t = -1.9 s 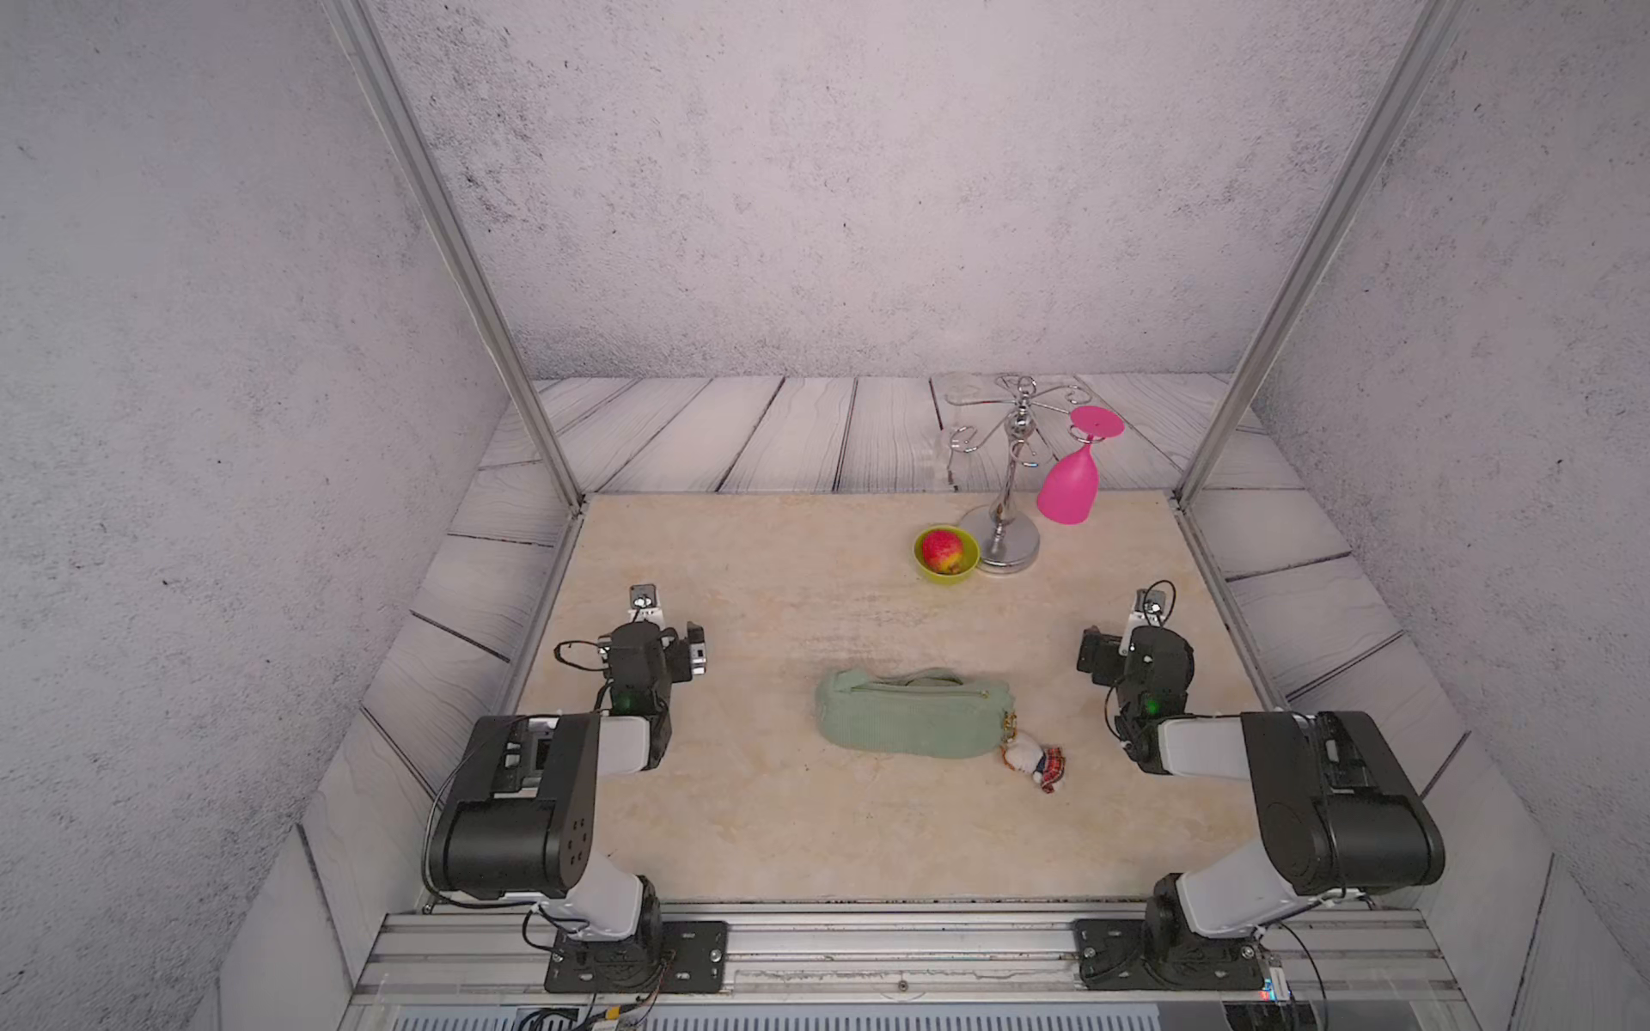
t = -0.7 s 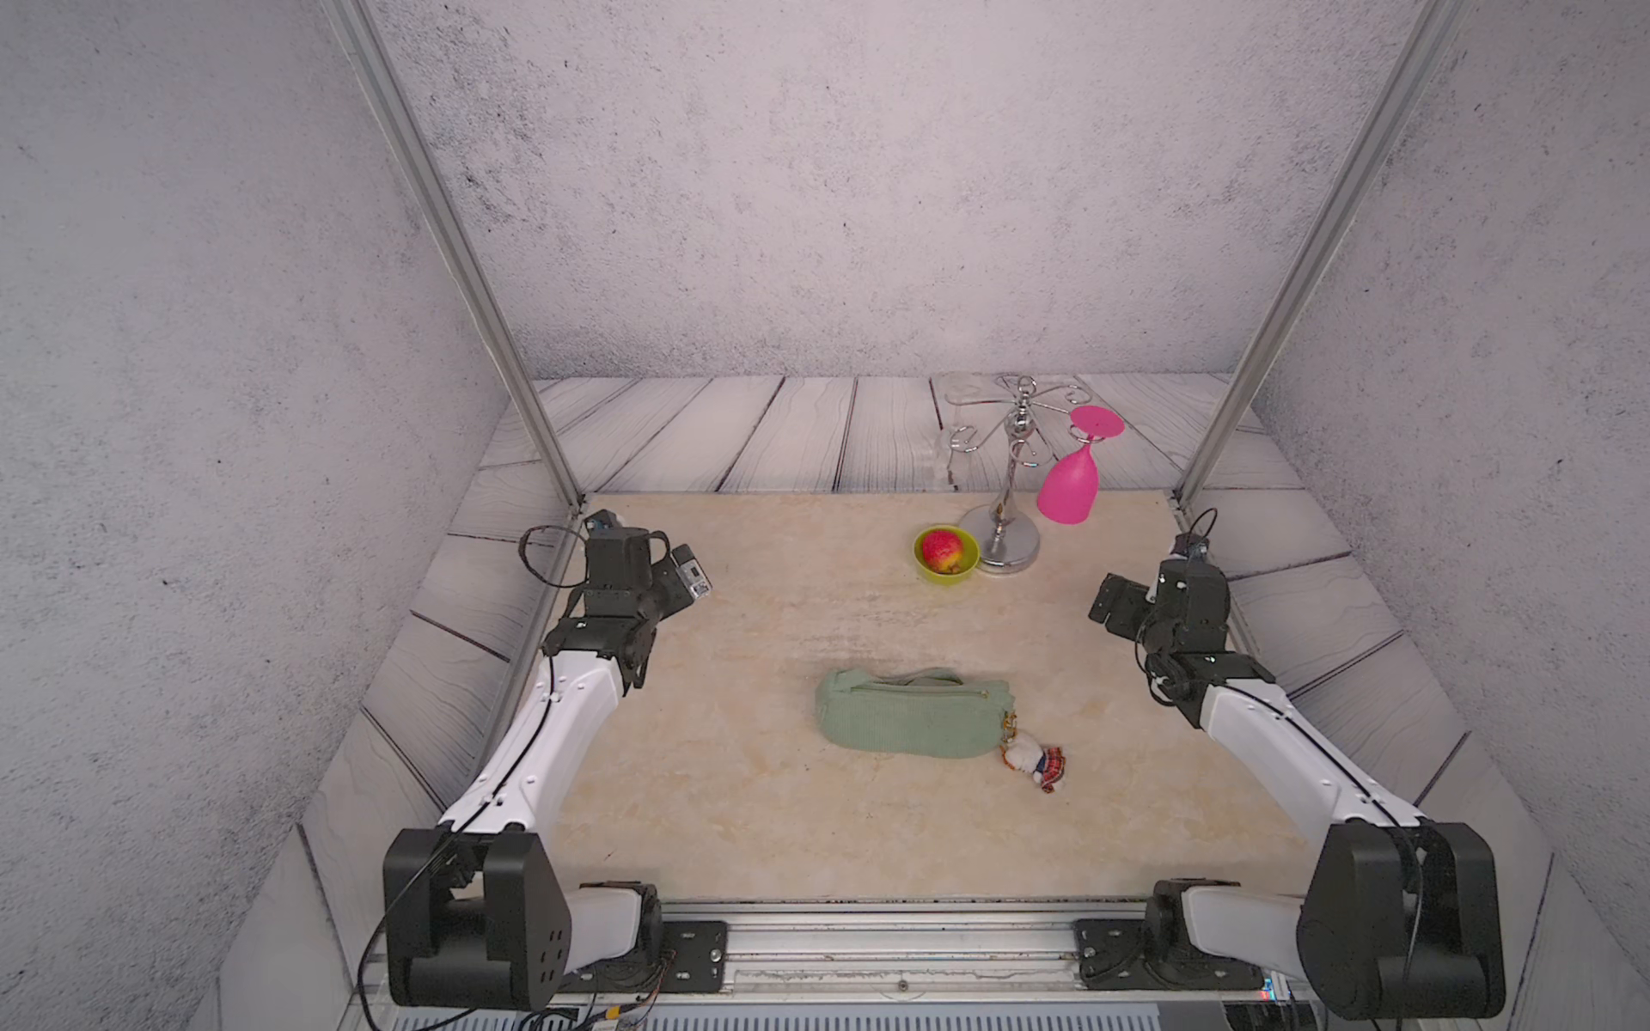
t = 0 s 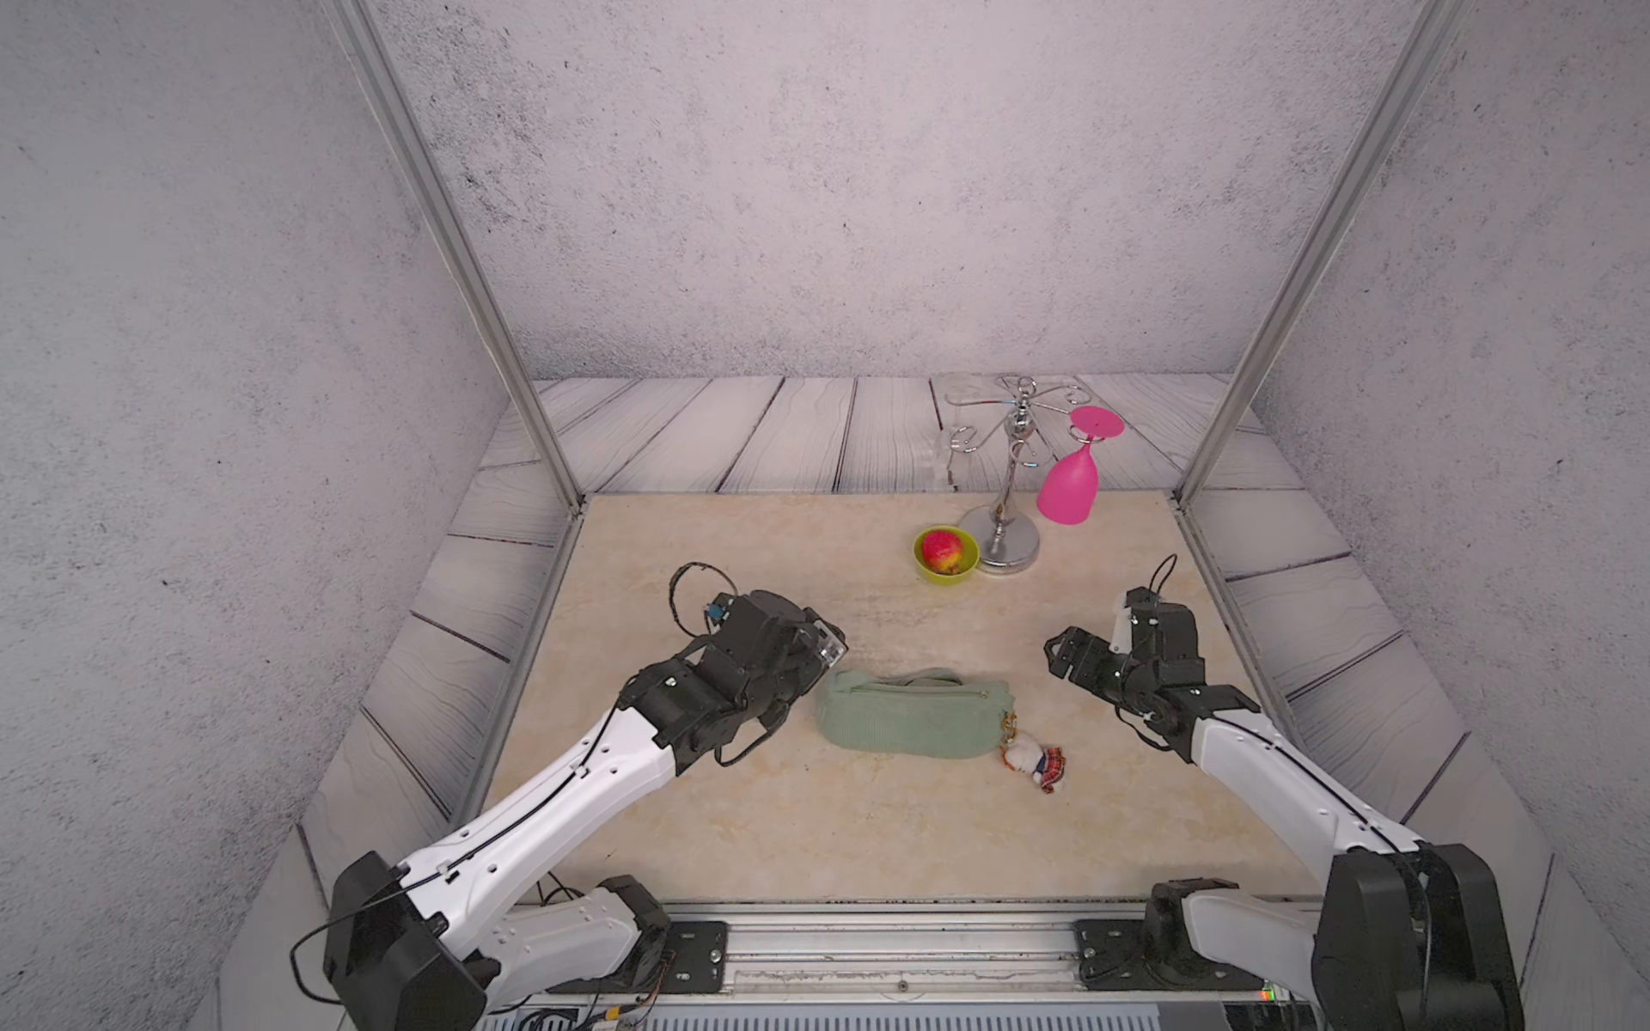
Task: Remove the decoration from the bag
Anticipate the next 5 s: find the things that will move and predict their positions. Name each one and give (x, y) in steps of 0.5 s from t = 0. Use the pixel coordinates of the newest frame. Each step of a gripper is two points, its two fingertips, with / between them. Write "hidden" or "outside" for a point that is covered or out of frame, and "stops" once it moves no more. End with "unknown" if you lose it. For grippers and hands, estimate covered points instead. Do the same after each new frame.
green fabric bag: (913, 714) (913, 714) (913, 714) (869, 704) (825, 695) (780, 685) stops
white and red plush charm: (1034, 758) (1034, 758) (1034, 758) (987, 746) (939, 734) (899, 720) stops
robot's left gripper: (795, 687)/(841, 635) (868, 710)/(916, 659) (883, 708)/(930, 659) (877, 691)/(888, 681) (812, 670)/(815, 668) (741, 676)/(770, 649) (747, 664)/(800, 633) (795, 699)/(843, 672) (833, 701)/(871, 682) (847, 694)/(878, 681) (855, 682)/(873, 675)
robot's right gripper: (1048, 645)/(1096, 670) (1044, 651)/(1093, 675) (1049, 651)/(1098, 674) (1029, 657)/(1078, 676) (983, 679)/(1030, 688) (941, 695)/(984, 697) (921, 702)/(957, 703) (903, 719)/(933, 720) (903, 720)/(937, 720) (913, 713)/(951, 713) (917, 716)/(956, 716)

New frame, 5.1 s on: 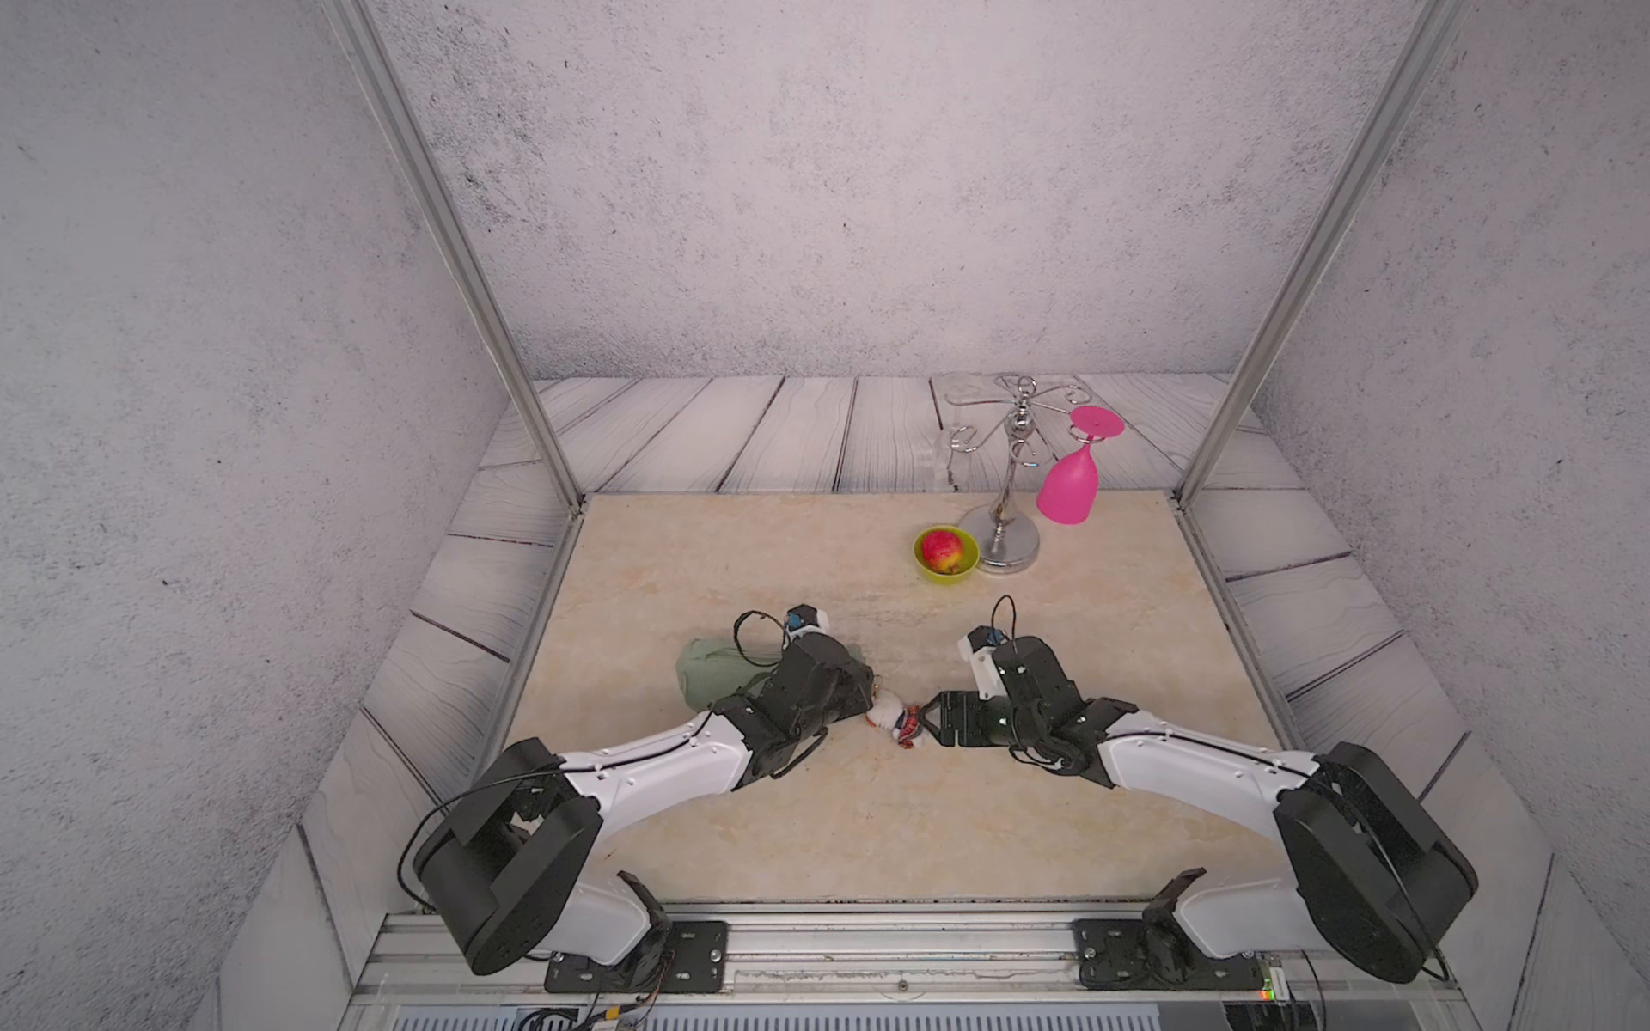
white and red plush charm: (895, 717) (895, 710) (895, 704) (893, 705) (888, 696) (891, 686) (891, 681) stops
robot's left gripper: (857, 678)/(871, 673) (866, 668)/(869, 667) (866, 662)/(868, 661) (869, 669)/(871, 668) (870, 660)/(872, 659) (870, 651)/(871, 650) stops
robot's right gripper: (918, 717)/(957, 717) (922, 719)/(961, 718) (916, 687)/(957, 684) (921, 685)/(959, 680) (938, 696)/(975, 685) (926, 690)/(963, 673) (912, 691)/(950, 672) (895, 686)/(933, 663) (876, 678)/(914, 650) (874, 671)/(913, 644) (866, 662)/(905, 636)

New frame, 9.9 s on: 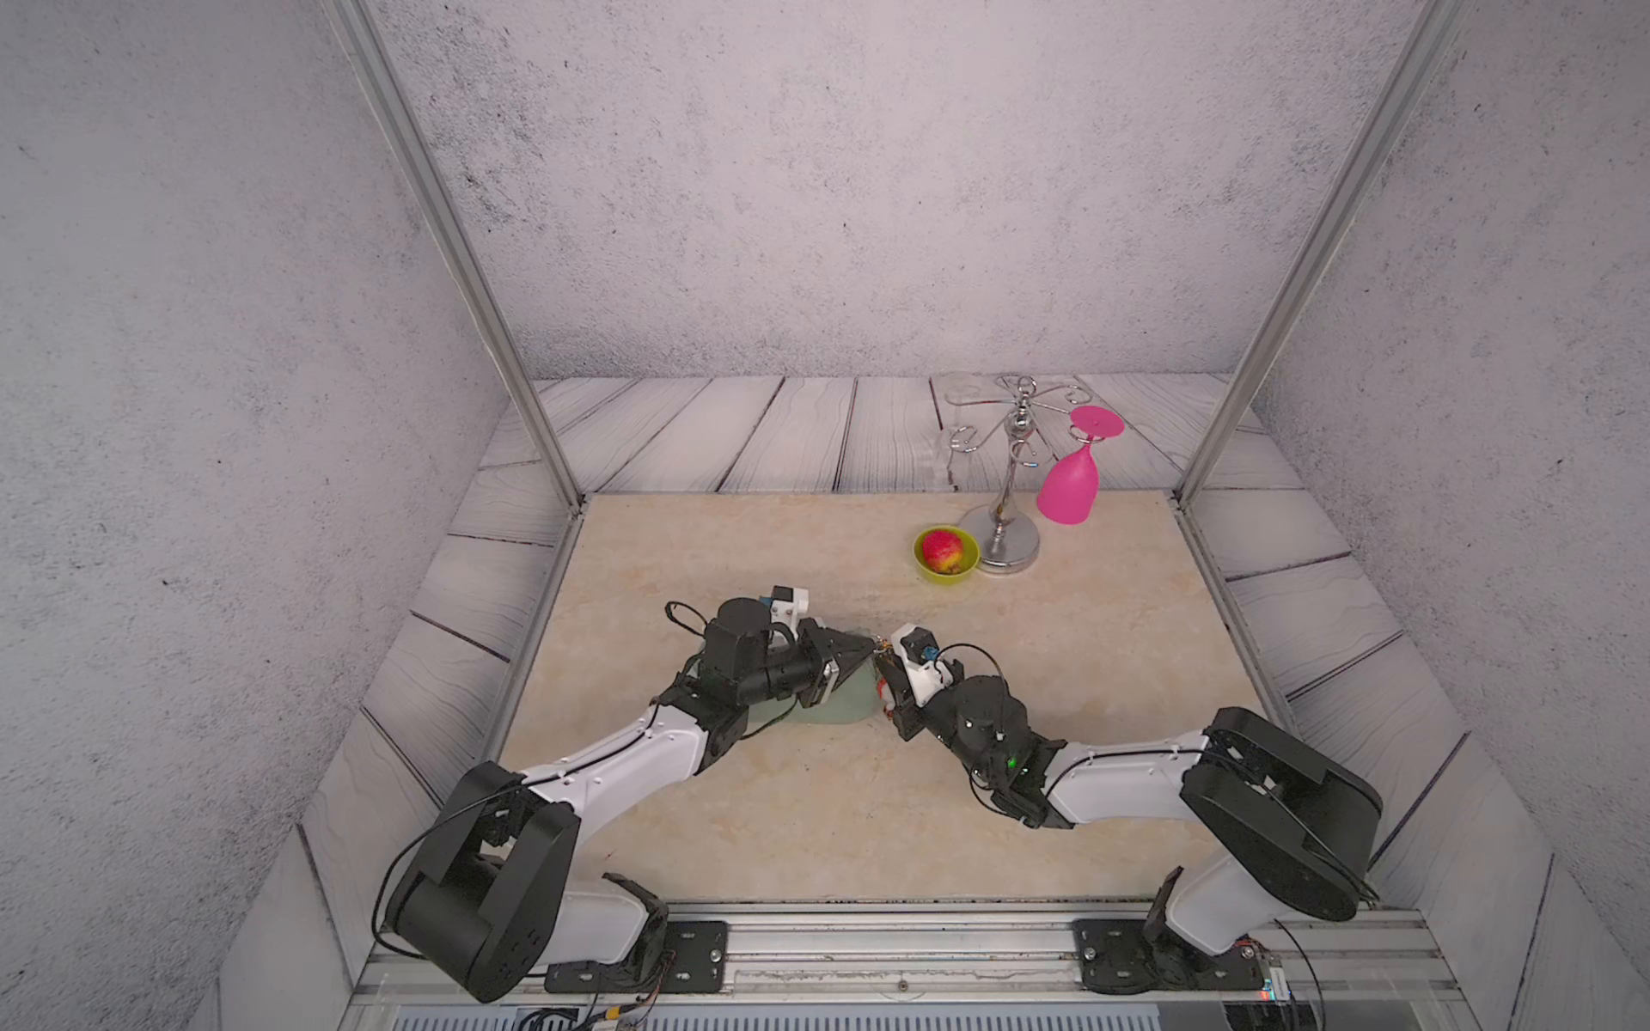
robot's right gripper: (877, 661)/(886, 654) (877, 663)/(887, 656) (872, 667)/(881, 659) (875, 670)/(883, 663) (869, 673)/(889, 655) (893, 683)/(914, 666) (895, 680)/(925, 657) (883, 664)/(918, 641) (878, 659)/(914, 637) (873, 660)/(908, 637) (866, 653)/(899, 632)

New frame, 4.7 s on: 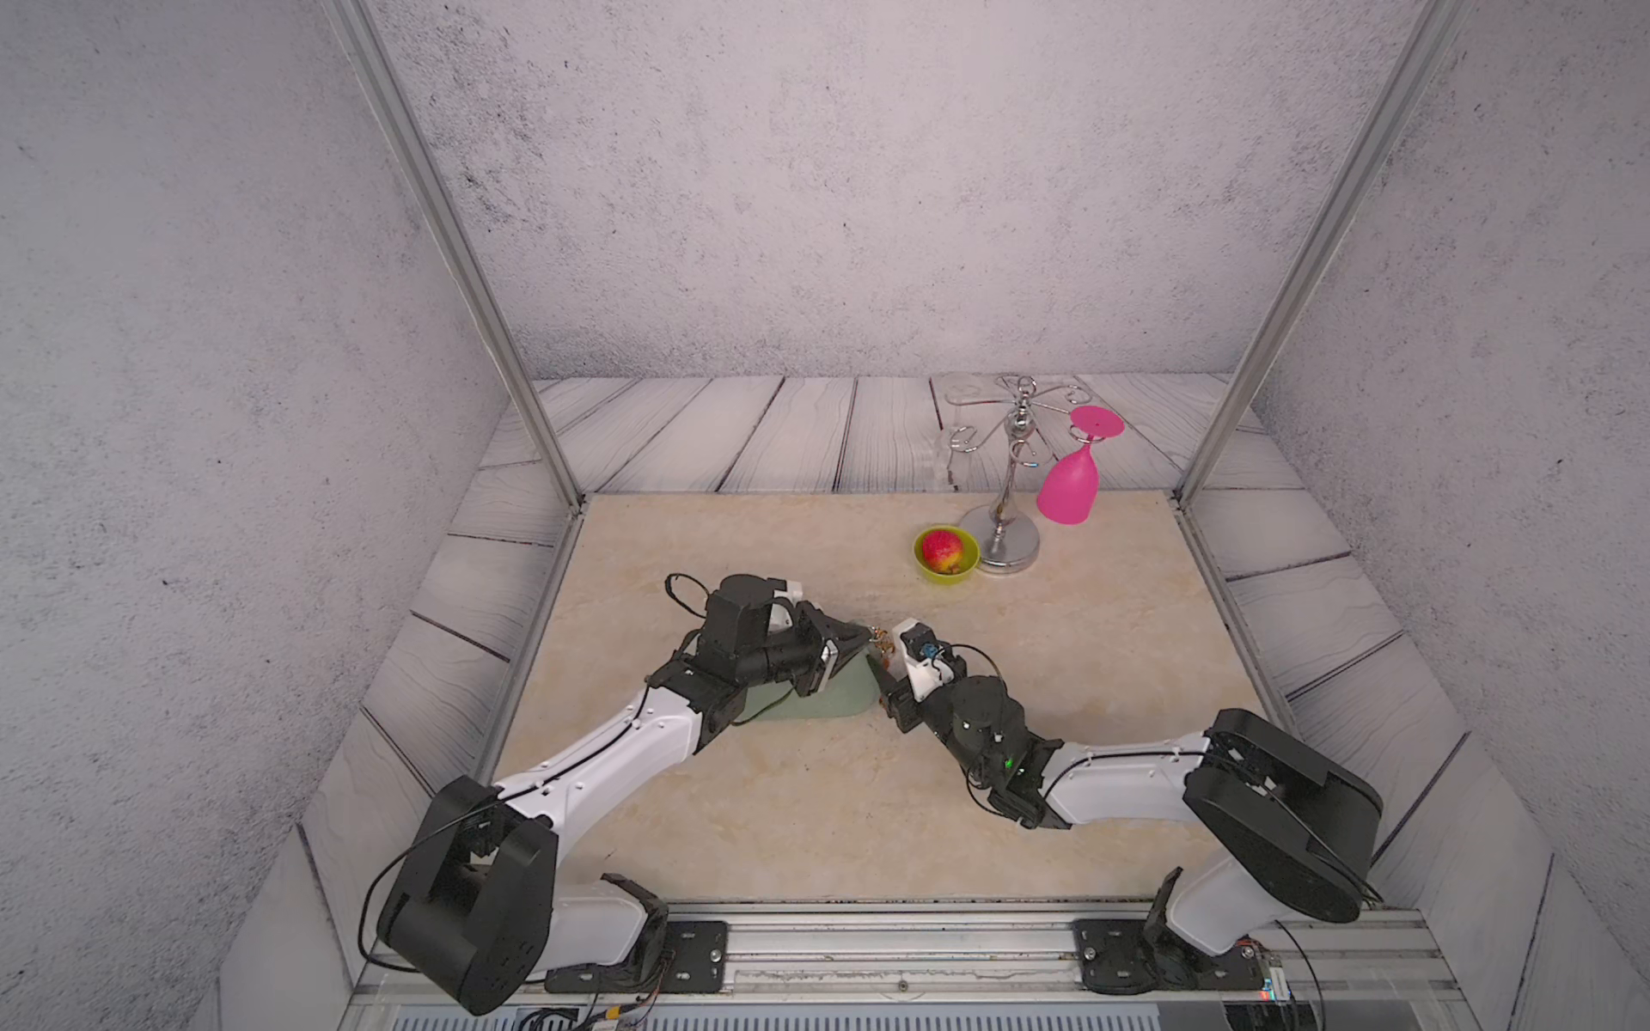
robot's right gripper: (868, 658)/(904, 636) (867, 652)/(895, 633) (865, 657)/(890, 639) (869, 654)/(886, 642) (871, 653)/(883, 644) (871, 655)/(881, 647) stops

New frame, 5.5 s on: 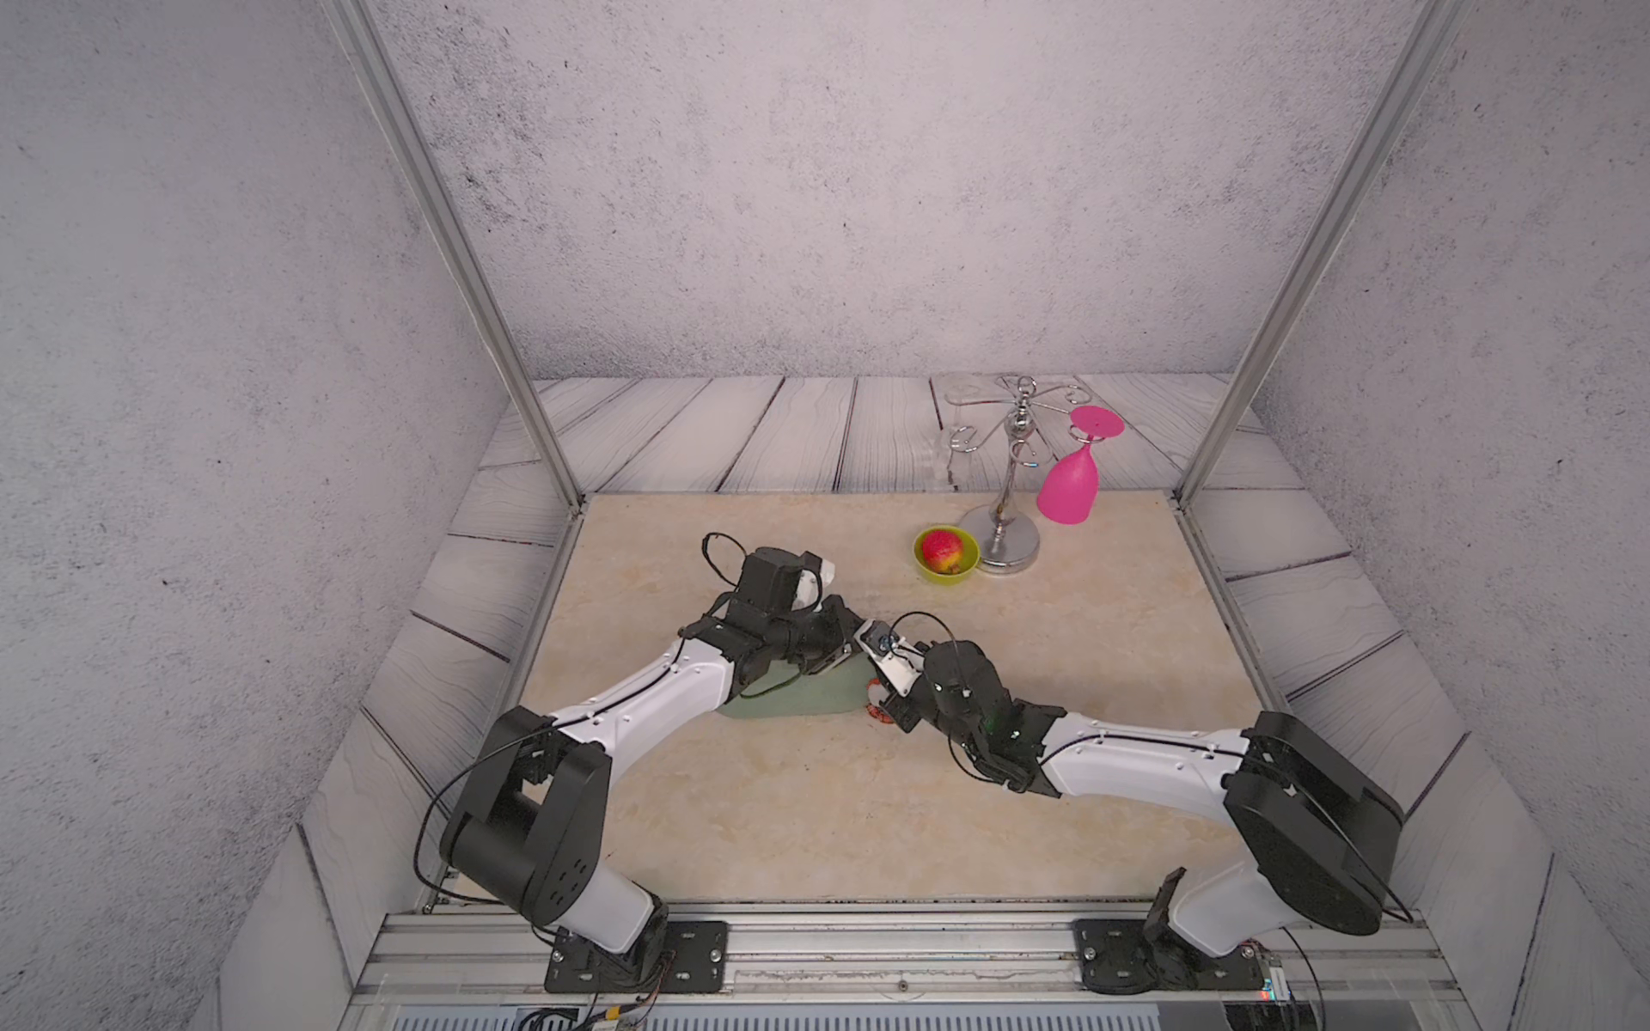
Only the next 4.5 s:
white and red plush charm: (884, 686) (879, 670) (890, 647) (878, 659) (862, 674) (853, 678) (862, 680) (878, 681) (890, 675) (900, 683)
robot's left gripper: (881, 637)/(883, 636) (885, 618)/(887, 616) (873, 587)/(875, 586) (874, 603)/(876, 601) (864, 624)/(866, 622) (855, 626)/(856, 624) (856, 628)/(858, 626) (857, 634)/(859, 633) (862, 638)/(863, 637) (875, 645)/(876, 644)
robot's right gripper: (867, 663)/(873, 655) (881, 675)/(889, 666) (890, 700)/(908, 683) (896, 677)/(933, 651) (882, 661)/(918, 639) (872, 677)/(907, 655) (880, 686)/(918, 663) (904, 678)/(948, 656) (928, 648)/(963, 638) (917, 648)/(941, 639)

